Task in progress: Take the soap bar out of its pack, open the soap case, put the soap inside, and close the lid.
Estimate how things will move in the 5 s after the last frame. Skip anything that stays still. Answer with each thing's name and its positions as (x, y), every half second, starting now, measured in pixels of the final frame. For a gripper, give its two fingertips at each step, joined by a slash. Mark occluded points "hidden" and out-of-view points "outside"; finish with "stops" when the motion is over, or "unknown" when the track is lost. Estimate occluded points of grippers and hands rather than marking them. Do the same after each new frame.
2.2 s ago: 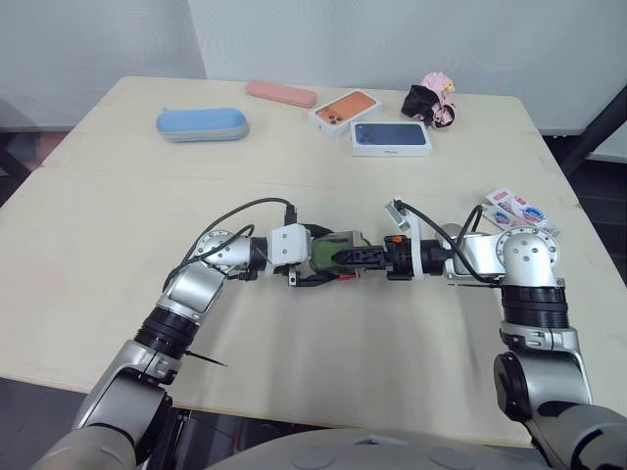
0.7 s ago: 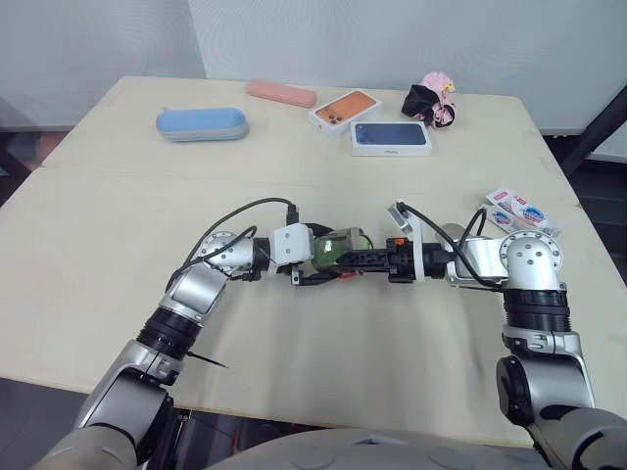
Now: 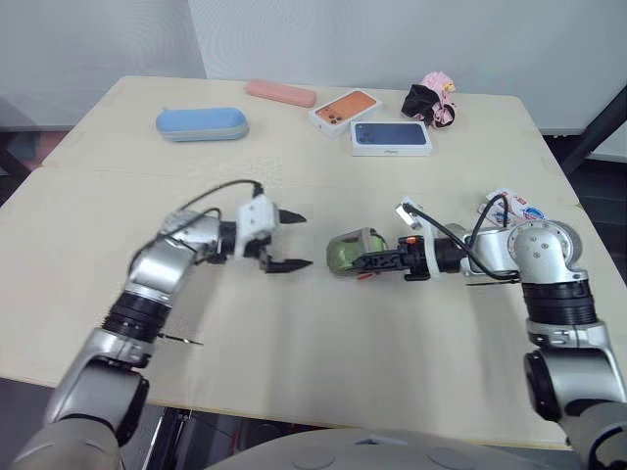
translucent grey soap case body with red strap: (353, 252) (362, 241) (362, 245) (364, 247) (371, 252) (372, 254) (371, 254) (370, 254) (349, 261) (341, 258) (341, 268)
green soap bar: (358, 253) (366, 239) (366, 243) (369, 245) (375, 250) (376, 252) (375, 252) (374, 252) (351, 259) (342, 256) (342, 266)
translucent grey domed lid: (455, 240) (460, 243) (457, 242) (457, 242) (455, 241) (453, 240) (451, 240) (450, 239) hidden (447, 236) (443, 235)
left gripper: (307, 220)/(313, 262) (345, 210)/(356, 250) (359, 220)/(368, 262) (365, 224)/(373, 267) (364, 230)/(372, 274) (365, 234)/(372, 272) (367, 237)/(372, 268) (368, 240)/(372, 264) (341, 247)/(344, 274) (332, 248)/(339, 271) (331, 257)/(337, 283)
right gripper: (355, 259)/(351, 263) (369, 230)/(368, 258) (372, 235)/(372, 263) (374, 237)/(374, 264) (381, 242)/(381, 267) (381, 243)/(382, 269) (379, 242)/(381, 269) (377, 242)/(379, 269) (377, 240)/(377, 279) (371, 262)/(374, 307) (375, 258)/(375, 305)

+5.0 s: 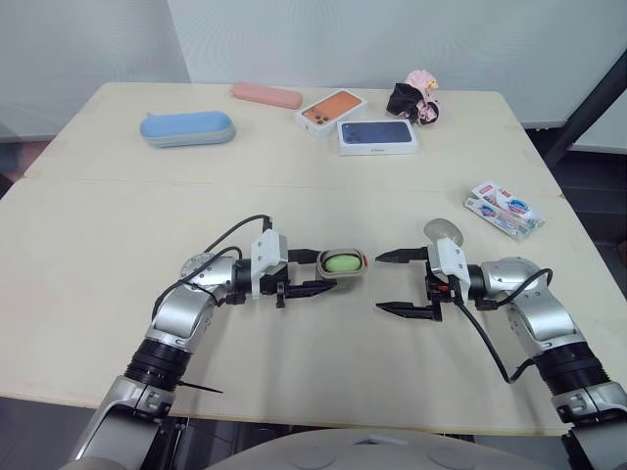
translucent grey soap case body with red strap: (341, 268) (342, 270) (341, 267) (341, 263) (344, 273) (347, 282) (346, 285) (350, 286) (350, 284) (351, 279) (351, 273)
green soap bar: (342, 266) (343, 268) (342, 265) (342, 261) (345, 271) (348, 280) (348, 283) (351, 283) (351, 281) (352, 276) (353, 270)
translucent grey domed lid: (443, 235) (443, 235) (443, 235) (443, 235) (443, 235) (443, 235) (443, 235) (450, 239) (450, 239) (420, 226) (387, 229)
left gripper: (331, 257)/(337, 283) (332, 257)/(338, 285) (331, 254)/(338, 281) (332, 251)/(338, 277) (334, 259)/(340, 286) (337, 266)/(341, 296) (337, 268)/(340, 299) (340, 269)/(343, 299) (340, 267)/(344, 297) (341, 263)/(345, 292) (342, 258)/(346, 285)
right gripper: (375, 258)/(375, 305) (377, 257)/(375, 302) (388, 255)/(381, 297) (432, 253)/(415, 290) (465, 252)/(444, 284) (498, 252)/(473, 278) (471, 220)/(454, 253) (458, 211)/(442, 243) (446, 223)/(435, 248) (421, 212)/(413, 239) (390, 214)/(388, 244)

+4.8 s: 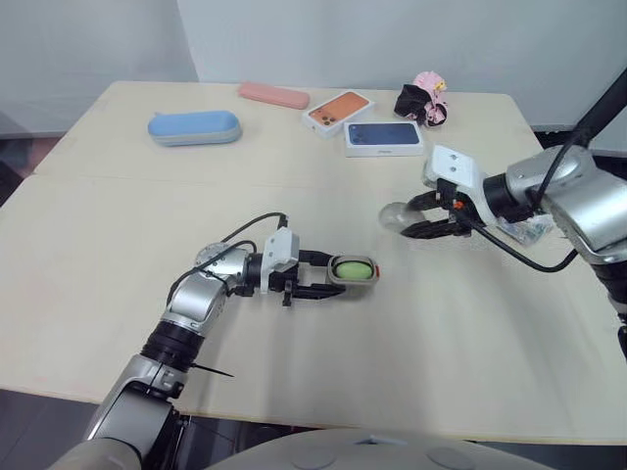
translucent grey domed lid: (402, 218) (365, 246) (355, 250) (354, 253) (353, 254) stops
right gripper: (407, 205)/(400, 233) (365, 227)/(369, 261) (355, 231)/(359, 264) (354, 234)/(358, 267) (353, 235)/(357, 268) (353, 236)/(356, 268) (351, 236)/(354, 268) (347, 234)/(352, 271) (343, 232)/(351, 275) (343, 227)/(351, 272) (344, 223)/(352, 267)

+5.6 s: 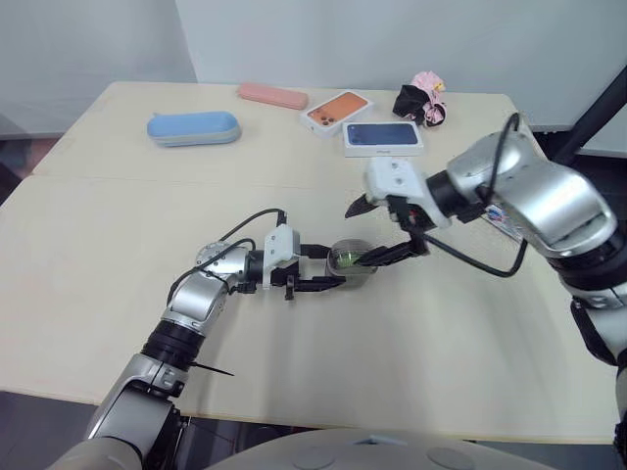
right gripper: (345, 217)/(353, 262) (379, 223)/(379, 253) (403, 233)/(399, 248) (390, 250)/(390, 253) (373, 239)/(373, 242) (358, 233)/(358, 236) (351, 243)/(351, 246) (349, 246)/(349, 248) (346, 247)/(346, 250) (349, 241)/(349, 247) (375, 229)/(375, 252)

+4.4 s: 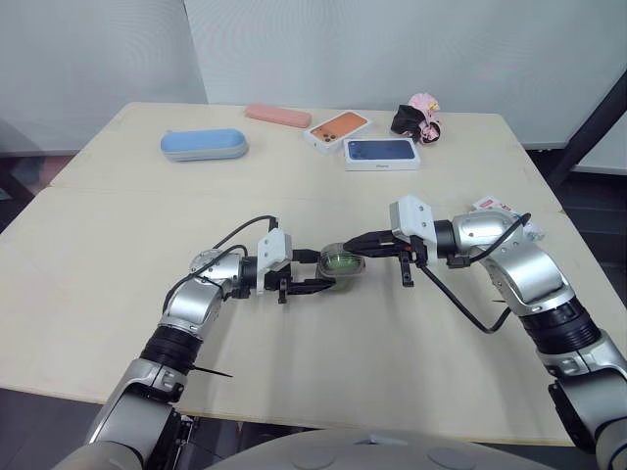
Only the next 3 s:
translucent grey soap case body with red strap: (340, 271) (341, 269) (344, 263) (337, 278) (329, 292) (326, 298) (324, 299)
green soap bar: (341, 267) (342, 265) (344, 258) (337, 274) (329, 289) (325, 295) (323, 297)
translucent grey domed lid: (341, 259) (342, 258) (344, 243) (337, 253) (329, 262) (326, 266) (325, 266)
left gripper: (331, 258)/(336, 282) (332, 257)/(337, 280) (334, 250)/(342, 270) (328, 264)/(336, 281) (322, 279)/(330, 292) (291, 263)/(307, 281) (245, 227)/(272, 256)
right gripper: (343, 245)/(343, 248) (372, 225)/(371, 243) (387, 242)/(389, 287) (388, 248)/(391, 294) (389, 254)/(392, 302) (394, 250)/(393, 295) (402, 240)/(394, 279)

